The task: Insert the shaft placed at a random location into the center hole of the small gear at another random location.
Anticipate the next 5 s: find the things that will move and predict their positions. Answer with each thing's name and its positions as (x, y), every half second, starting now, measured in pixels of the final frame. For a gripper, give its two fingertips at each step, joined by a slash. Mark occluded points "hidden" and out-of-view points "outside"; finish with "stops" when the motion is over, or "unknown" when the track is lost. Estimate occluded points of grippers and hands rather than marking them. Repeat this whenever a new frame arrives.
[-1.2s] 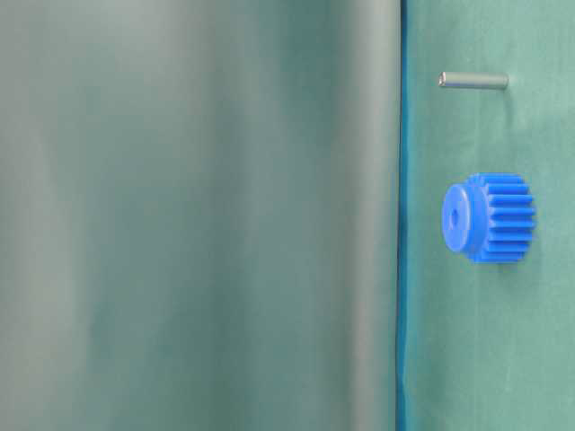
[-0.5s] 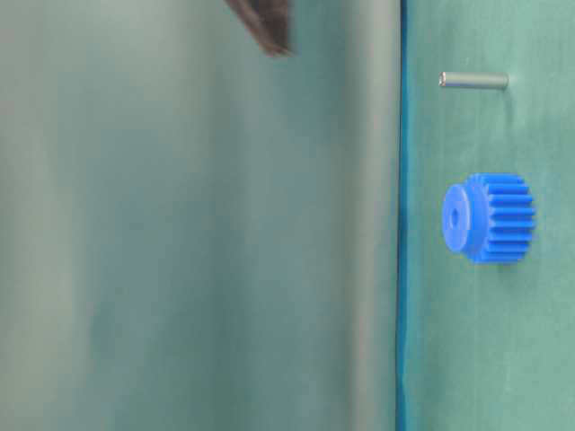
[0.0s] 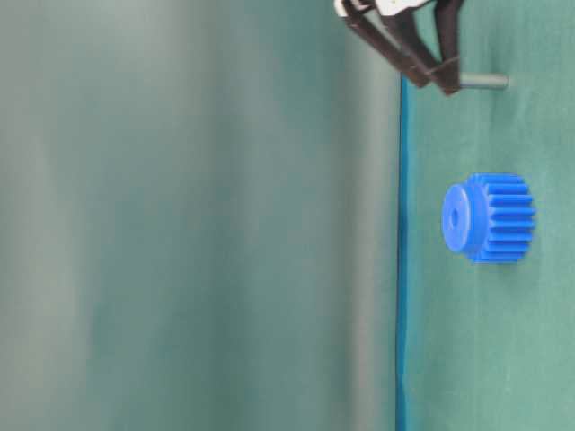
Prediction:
silver metal shaft: (473, 81) (444, 87) (415, 94) (391, 115) (387, 179) (395, 219) (432, 218) (461, 217) (474, 216) stops
black and white robot gripper: (452, 92)/(422, 85) (423, 100)/(403, 95) (393, 108)/(383, 104) (369, 131)/(363, 129) (363, 196)/(357, 193) (371, 237)/(365, 233) (409, 238)/(402, 233) (439, 235)/(431, 232) (451, 234)/(444, 231) (460, 240)/(436, 225) (367, 256)/(343, 233)

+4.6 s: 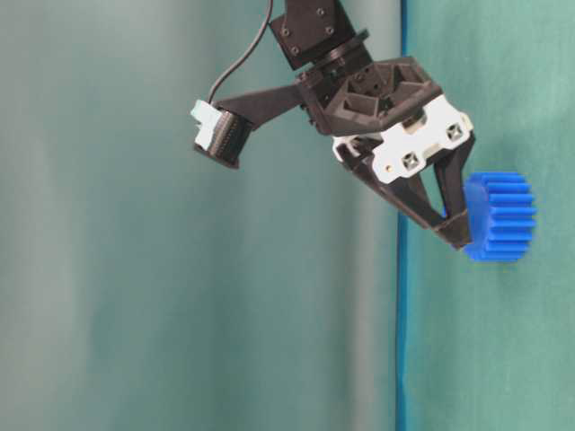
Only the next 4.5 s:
black and white robot gripper: (463, 247)/(427, 224) (343, 259)/(322, 235) outside outside outside outside outside outside outside outside

